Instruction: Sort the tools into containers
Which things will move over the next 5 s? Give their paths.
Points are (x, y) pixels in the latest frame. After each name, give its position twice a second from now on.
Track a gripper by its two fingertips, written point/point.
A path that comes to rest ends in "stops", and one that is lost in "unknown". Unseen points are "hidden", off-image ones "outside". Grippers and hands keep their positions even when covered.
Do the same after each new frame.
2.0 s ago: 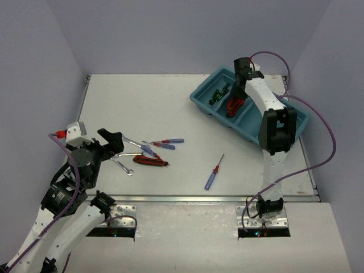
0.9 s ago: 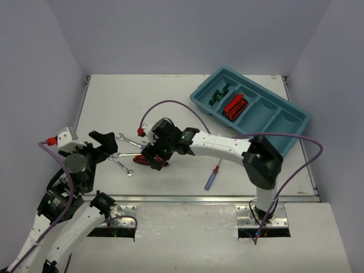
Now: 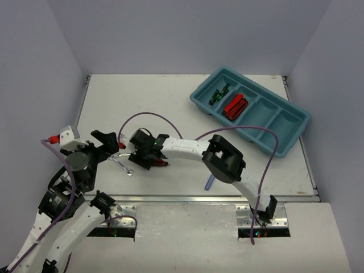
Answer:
red and black utility knife: (151, 161) (152, 164) (167, 119) (237, 98) (232, 103) stops
blue-handled screwdriver: (214, 173) (214, 173) (214, 173) (214, 173) (214, 173) (214, 173) (214, 173) (212, 172) (211, 168) (213, 151) (238, 124)
robot's right gripper: (143, 166)/(147, 157) (145, 169)/(147, 164) (161, 116)/(166, 113) (238, 89)/(242, 92) (231, 88)/(244, 100) (215, 113)/(233, 121) (213, 158)/(231, 164) (206, 169)/(224, 173) (211, 170)/(212, 170) (208, 157)/(210, 158) (248, 106)/(250, 107)

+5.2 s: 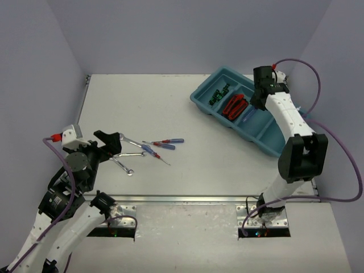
blue-handled screwdriver: (254, 110) (252, 120) (255, 122) stops
blue-handled screwdriver: (155, 155) (155, 155) (155, 155) (155, 155) (155, 155) (155, 156) (205, 87) (224, 100) (243, 112) (254, 120) (254, 120)
robot's right gripper: (258, 105)/(260, 107) (256, 114)/(267, 118) (184, 122)/(196, 117) (155, 153)/(161, 146) (153, 157)/(156, 153) (154, 157)/(155, 155) (192, 98)/(194, 97) (262, 104)/(264, 106) (228, 105)/(240, 106) (173, 143)/(177, 135) (178, 143)/(180, 136)

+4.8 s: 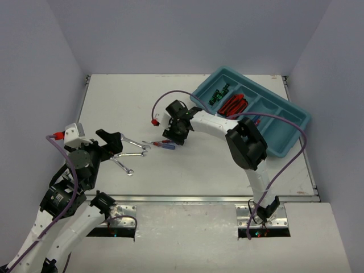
blue-handled screwdriver: (168, 141) (168, 139) (181, 121) (218, 108) (256, 121) stops
blue-handled screwdriver: (160, 145) (160, 145) (160, 145) (160, 145) (160, 145) (160, 145) (160, 145) (165, 139) (192, 123) (254, 117) (254, 117)
robot's left gripper: (98, 140)/(119, 133) (98, 140)/(119, 133) (98, 140)/(119, 133) (97, 140)/(118, 133) (97, 140)/(118, 133) (97, 140)/(118, 133) (96, 140)/(117, 133) (96, 140)/(117, 133) (95, 140)/(116, 133) (94, 142)/(114, 133) (105, 139)/(126, 130)
robot's right gripper: (177, 143)/(180, 136) (179, 142)/(180, 139) (186, 134)/(188, 132) (233, 103)/(235, 103) (250, 117)/(253, 120) (224, 110)/(235, 115) (162, 145)/(170, 134) (168, 147)/(168, 146) (202, 116)/(203, 116) (254, 110)/(257, 112) (221, 107)/(239, 112)

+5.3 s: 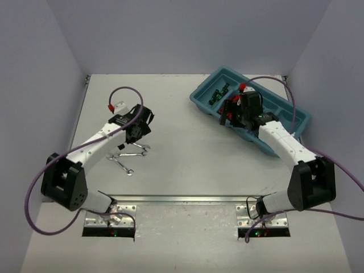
silver wrench: (134, 142) (134, 142) (134, 142) (140, 140) (155, 139) (166, 138) (195, 136) (249, 129) (277, 129) (278, 132) (278, 133)
robot's left gripper: (122, 143)/(140, 133) (124, 147)/(137, 137) (127, 145)/(134, 138) (135, 137)/(135, 136) (150, 137)/(151, 136) (166, 135)/(167, 134) (169, 135)/(170, 134) (135, 122)/(152, 114) (120, 143)/(140, 136) (125, 149)/(144, 141) (115, 156)/(129, 142)
robot's right gripper: (220, 119)/(239, 122) (219, 123)/(237, 124) (217, 121)/(235, 121) (210, 122)/(226, 121) (197, 128)/(207, 126) (176, 140)/(183, 137) (171, 150)/(171, 150) (223, 124)/(223, 124) (275, 135)/(275, 135) (264, 125)/(280, 135) (245, 120)/(263, 127)

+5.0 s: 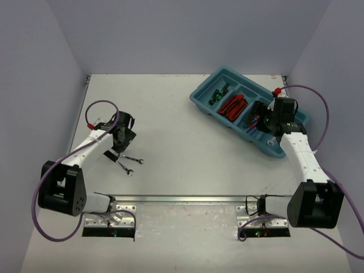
silver wrench: (130, 158) (130, 158) (132, 153) (140, 153) (157, 152) (172, 147) (211, 134) (274, 122) (277, 133) (277, 136) (277, 137)
robot's left gripper: (116, 157)/(129, 142) (124, 160)/(133, 150) (129, 154)/(130, 153) (137, 150)/(138, 150) (164, 150)/(165, 150) (177, 146)/(177, 146) (158, 134)/(175, 125) (128, 148)/(145, 135) (110, 159)/(123, 143) (114, 169)/(124, 156) (121, 161)/(121, 160)
robot's right gripper: (245, 120)/(262, 127) (242, 119)/(259, 125) (242, 120)/(259, 125) (211, 130)/(222, 128) (179, 158)/(187, 154) (176, 156)/(180, 155) (202, 137)/(202, 137) (278, 132)/(278, 132) (257, 115)/(274, 125) (248, 116)/(266, 124) (246, 115)/(263, 122)

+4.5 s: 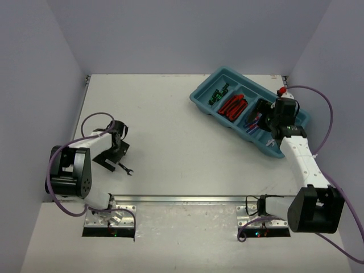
silver wrench: (121, 164) (124, 159) (136, 156) (167, 149) (178, 151) (197, 141) (251, 129) (271, 124) (283, 126) (283, 128) (279, 132)
robot's left gripper: (113, 170)/(123, 156) (121, 161)/(121, 161) (131, 159)/(132, 159) (163, 144)/(163, 144) (177, 146)/(178, 146) (170, 132)/(186, 124) (138, 137)/(159, 132) (119, 143)/(141, 139) stops
robot's right gripper: (248, 116)/(266, 124) (246, 115)/(263, 122) (215, 126)/(227, 124) (184, 162)/(193, 154) (173, 160)/(178, 156) (188, 150)/(188, 150) (262, 129)/(262, 129) (268, 125)/(268, 125) (279, 127)/(279, 127) (278, 129)/(278, 129) (274, 128)/(281, 133)

